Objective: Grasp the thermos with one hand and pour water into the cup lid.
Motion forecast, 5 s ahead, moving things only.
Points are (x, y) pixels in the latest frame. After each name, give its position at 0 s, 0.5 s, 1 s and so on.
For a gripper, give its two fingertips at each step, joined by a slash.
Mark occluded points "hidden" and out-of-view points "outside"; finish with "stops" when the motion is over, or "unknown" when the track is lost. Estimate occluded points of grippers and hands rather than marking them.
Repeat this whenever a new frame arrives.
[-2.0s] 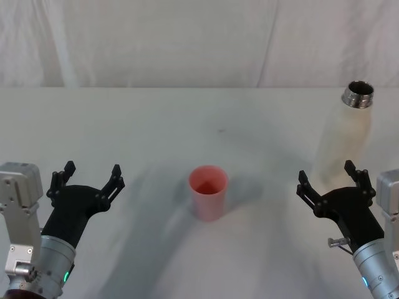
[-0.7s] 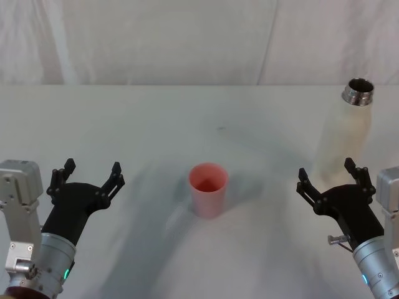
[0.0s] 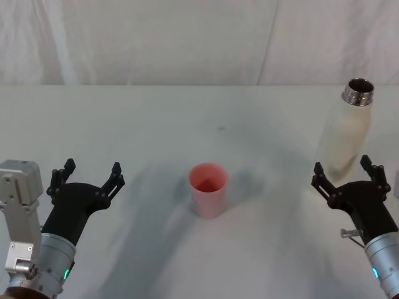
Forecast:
white thermos with steel neck: (342, 142) (342, 142) (342, 142) (341, 142) (341, 142) (341, 141) (341, 140) (343, 130) (343, 120) (336, 114) (330, 107)
robot's right gripper: (316, 161)/(360, 156) (322, 153)/(365, 149) (320, 146)/(362, 143) (317, 140)/(359, 137) (315, 135)/(357, 131) (316, 135)/(356, 131) (316, 135)/(356, 131) (317, 125)/(358, 120) (319, 116)/(361, 108) (320, 106)/(364, 91) (305, 107)/(347, 84)

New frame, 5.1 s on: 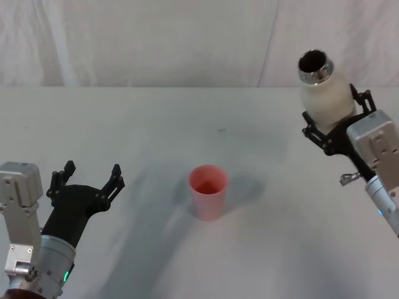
white thermos with steel neck: (329, 106) (310, 114) (296, 124) (286, 135) (278, 144) (278, 144) (279, 141) (280, 141) (279, 140) (279, 138) (279, 137)
robot's right gripper: (301, 110)/(342, 85) (283, 124)/(318, 92) (272, 139)/(298, 104) (263, 151)/(283, 116) (255, 162)/(271, 128) (258, 161)/(273, 128) (258, 158)/(270, 125) (261, 156)/(271, 124) (258, 158)/(268, 126) stops

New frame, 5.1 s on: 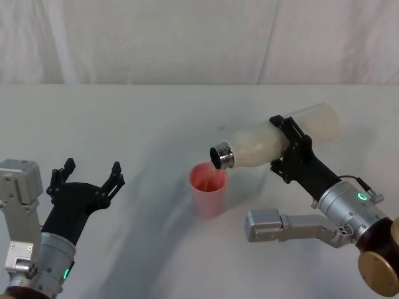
white thermos with steel neck: (279, 136) (279, 134) (279, 134) (277, 137) (278, 136) (280, 135) (280, 133) (280, 132) (280, 131) (281, 129) (285, 126)
robot's right gripper: (258, 156)/(266, 124) (259, 154)/(266, 122) (259, 154)/(266, 122) (258, 155)/(265, 123) (259, 154)/(265, 123) (261, 153)/(267, 121) (261, 151)/(267, 120) (262, 151)/(268, 120) (259, 152)/(269, 119) (259, 145)/(276, 111) (263, 138)/(287, 105)

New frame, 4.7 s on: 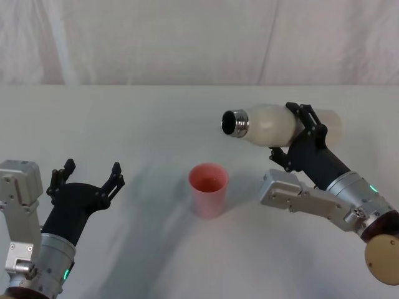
white thermos with steel neck: (282, 126) (287, 125) (293, 123) (304, 120) (315, 117) (325, 121) (331, 126) (334, 130) (334, 132) stops
robot's right gripper: (261, 141)/(282, 107) (265, 137)/(290, 104) (269, 133)/(299, 102) (278, 127)/(313, 101) (288, 122)/(326, 101) (298, 124)/(337, 109) (308, 124)/(347, 115) (309, 128)/(348, 120) stops

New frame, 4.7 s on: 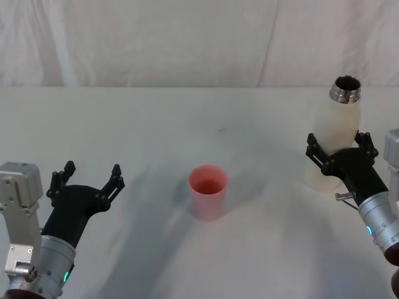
robot's right gripper: (310, 130)/(348, 122) (309, 130)/(349, 122) (309, 130)/(349, 122) (311, 130)/(351, 122) (315, 133)/(356, 124) (315, 140)/(355, 131) (318, 146)/(359, 137) (323, 150)/(364, 141) (321, 161)/(363, 150) (312, 174)/(354, 162) (293, 179)/(334, 165)

